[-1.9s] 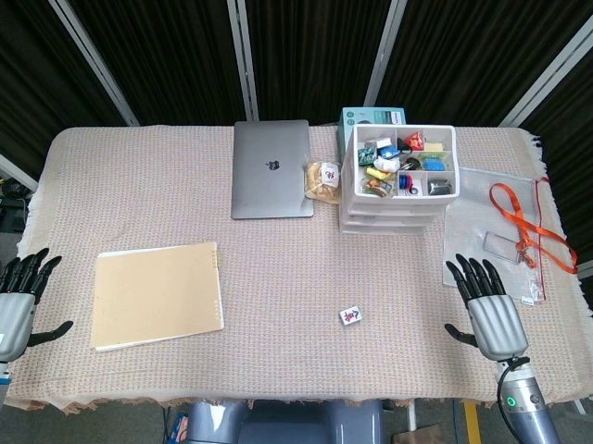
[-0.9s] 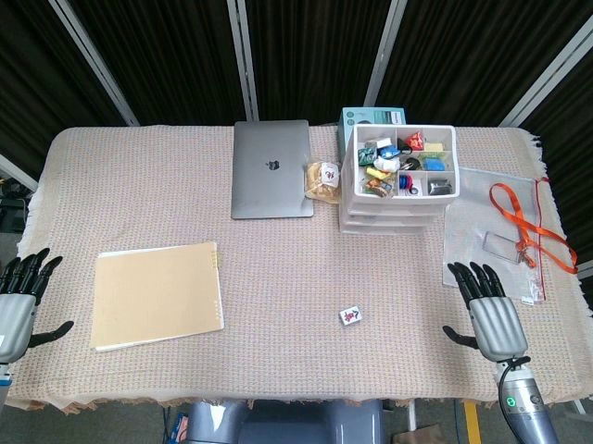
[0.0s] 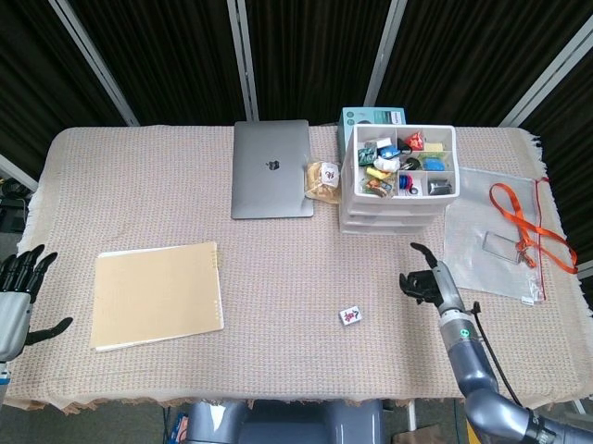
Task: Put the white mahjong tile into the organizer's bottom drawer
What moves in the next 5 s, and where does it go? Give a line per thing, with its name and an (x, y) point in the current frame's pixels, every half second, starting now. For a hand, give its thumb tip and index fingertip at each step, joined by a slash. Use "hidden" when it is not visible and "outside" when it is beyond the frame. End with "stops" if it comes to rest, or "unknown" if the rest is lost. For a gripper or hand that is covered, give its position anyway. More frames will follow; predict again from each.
clear bottom drawer: (382, 212) (382, 212) (382, 212) (382, 212) (382, 211) (380, 212) (376, 219) (375, 230) (374, 237) stops
right robot hand: (401, 275)/(411, 244) (369, 263)/(377, 243) (360, 257)/(364, 244) (365, 248)/(368, 238) (368, 240)/(370, 233) (366, 237)/(367, 231) (362, 243)/(362, 237) (360, 257)/(360, 249) (357, 272)/(361, 261) (369, 285)/(378, 262) (383, 306)/(393, 265)

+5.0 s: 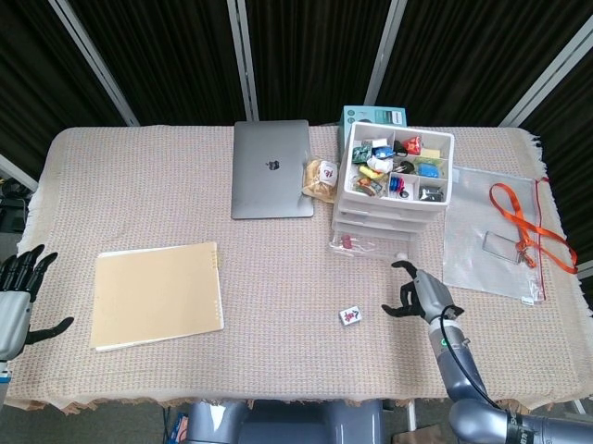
white mahjong tile: (350, 315) (350, 315) (350, 315) (350, 316) (353, 303) (379, 259) (400, 242) (381, 239) stops
right robot hand: (383, 306)/(393, 265) (361, 336)/(358, 300) (356, 333)/(351, 298) (352, 326)/(352, 306) (355, 312)/(357, 293) (380, 268)/(384, 249) (404, 252)/(410, 231) (402, 267)/(404, 239) (386, 283)/(377, 255) (363, 280)/(357, 267) (360, 276)/(356, 261)

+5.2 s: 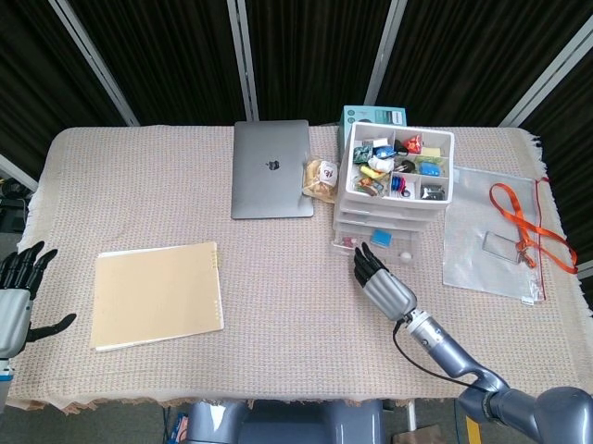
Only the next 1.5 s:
clear bottom drawer: (376, 236) (377, 219) (378, 215) (378, 215)
right robot hand: (359, 275)/(355, 258) (380, 259)/(381, 242) (389, 256)/(390, 240) (391, 263)/(388, 252)

